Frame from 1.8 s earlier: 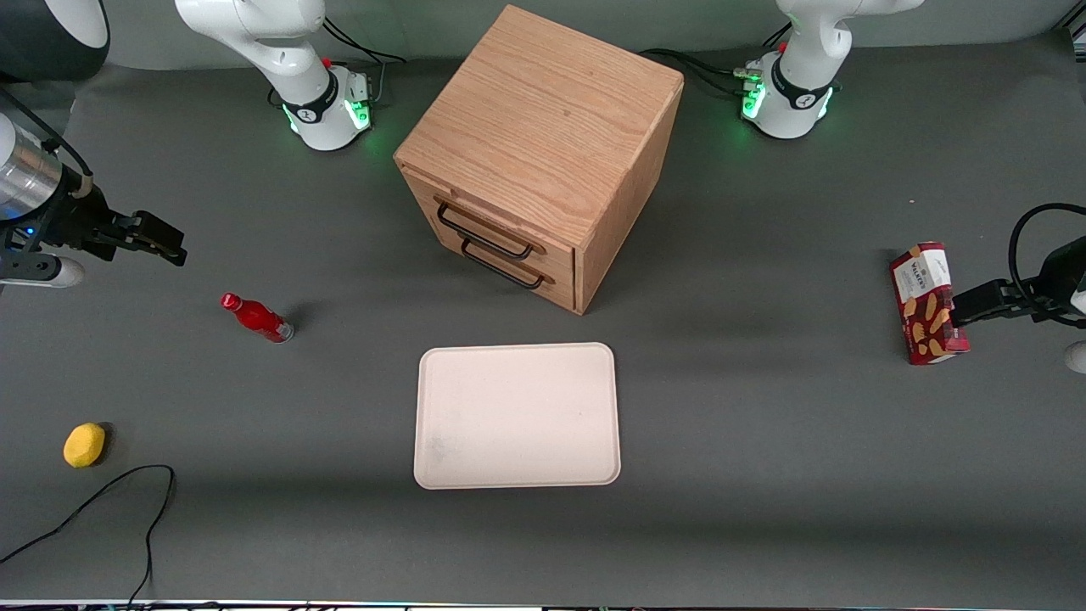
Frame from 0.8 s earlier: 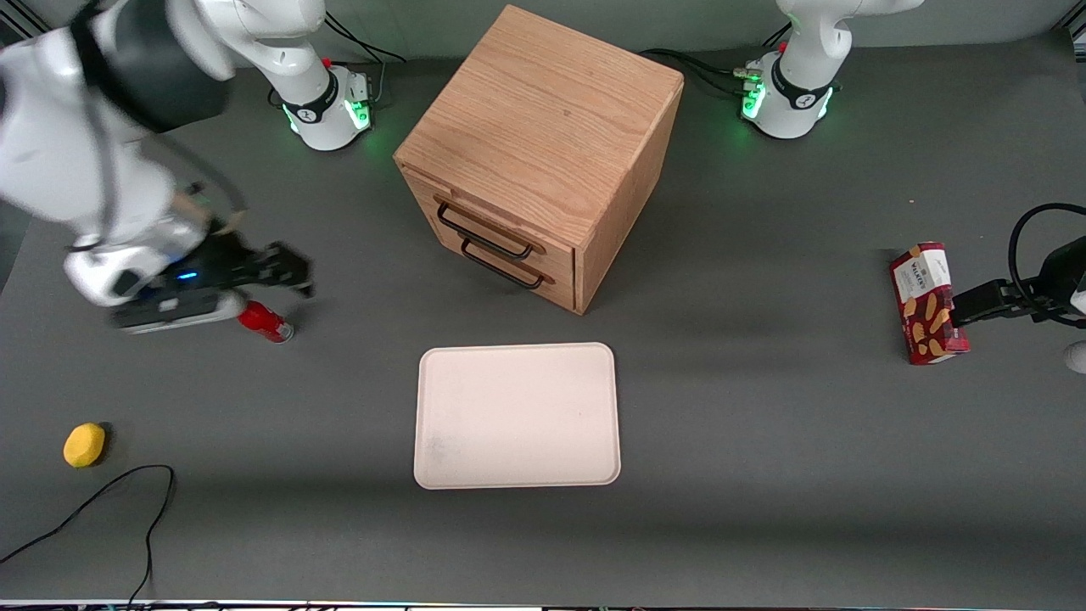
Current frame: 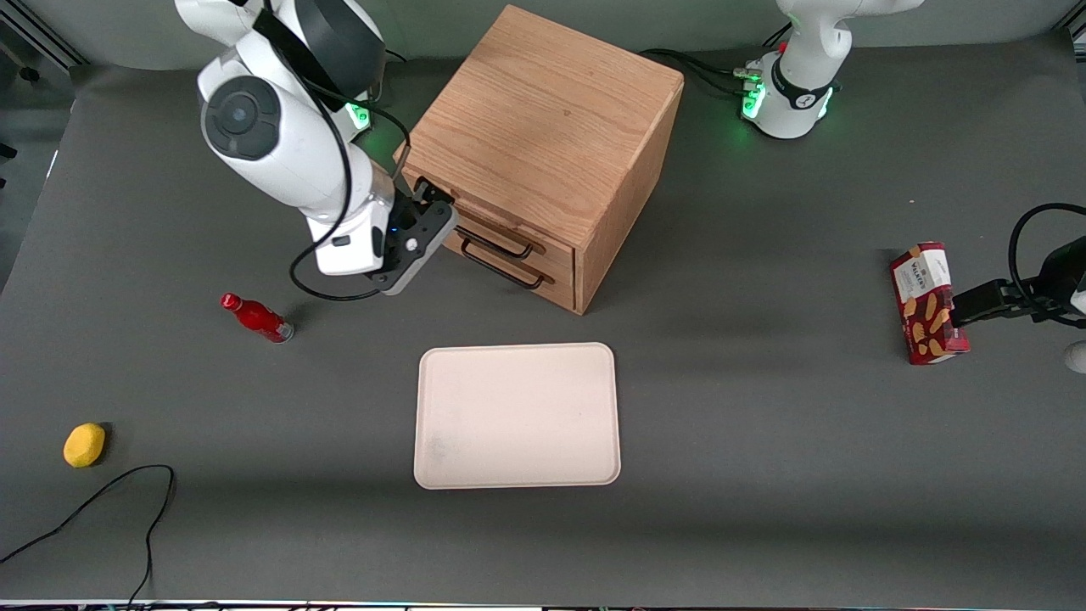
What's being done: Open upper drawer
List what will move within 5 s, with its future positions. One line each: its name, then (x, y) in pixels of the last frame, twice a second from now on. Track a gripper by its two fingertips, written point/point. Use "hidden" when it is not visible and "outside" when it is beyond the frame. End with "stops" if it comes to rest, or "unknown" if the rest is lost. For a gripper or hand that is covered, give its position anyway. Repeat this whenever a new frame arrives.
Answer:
upper wooden drawer with black handle: (526, 163) (526, 163) (526, 163) (523, 168) (501, 209) (478, 247) (460, 279) (455, 287) stops
gripper: (407, 273)/(446, 227) (435, 267)/(468, 223) (450, 272)/(482, 229) (453, 286)/(484, 244) (414, 329)/(450, 288) (382, 364)/(421, 325) (343, 396)/(388, 360) (303, 418)/(353, 384) (166, 366)/(225, 344) (134, 256)/(192, 257) (130, 262)/(189, 264)

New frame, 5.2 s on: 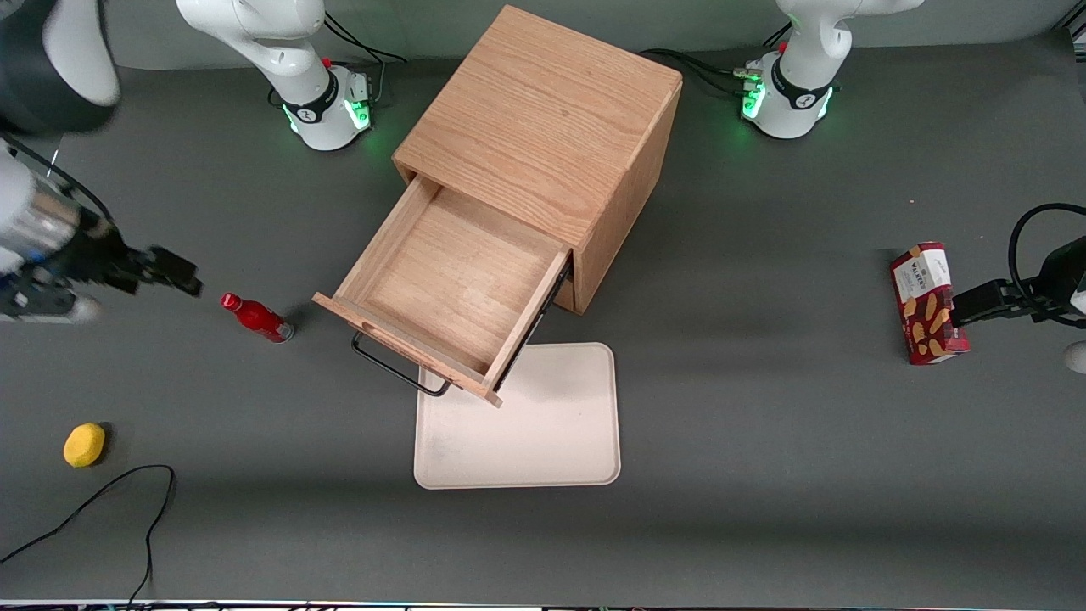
upper wooden drawer with black handle: (455, 287) (455, 287) (455, 287) (455, 287) (488, 229) (516, 180) (526, 163) stops
gripper: (141, 290)/(199, 292) (183, 386)/(246, 366) (267, 441)/(320, 406) (336, 447)/(381, 410) (407, 401)/(450, 368) (435, 334)/(478, 305) (450, 314)/(495, 288) (366, 327)/(426, 312) (172, 288)/(226, 297) (139, 267)/(198, 276) (145, 269)/(202, 278)

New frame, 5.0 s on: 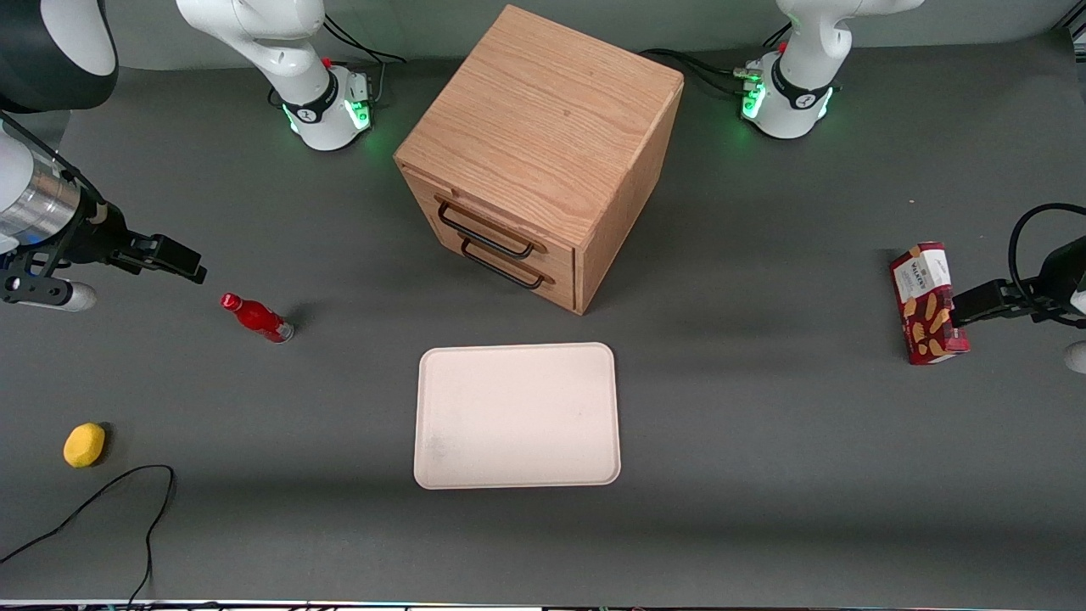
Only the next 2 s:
gripper: (145, 269)/(202, 278) (233, 270)/(295, 263) (368, 250)/(413, 206) (414, 263)/(449, 215) (418, 277)/(452, 231)

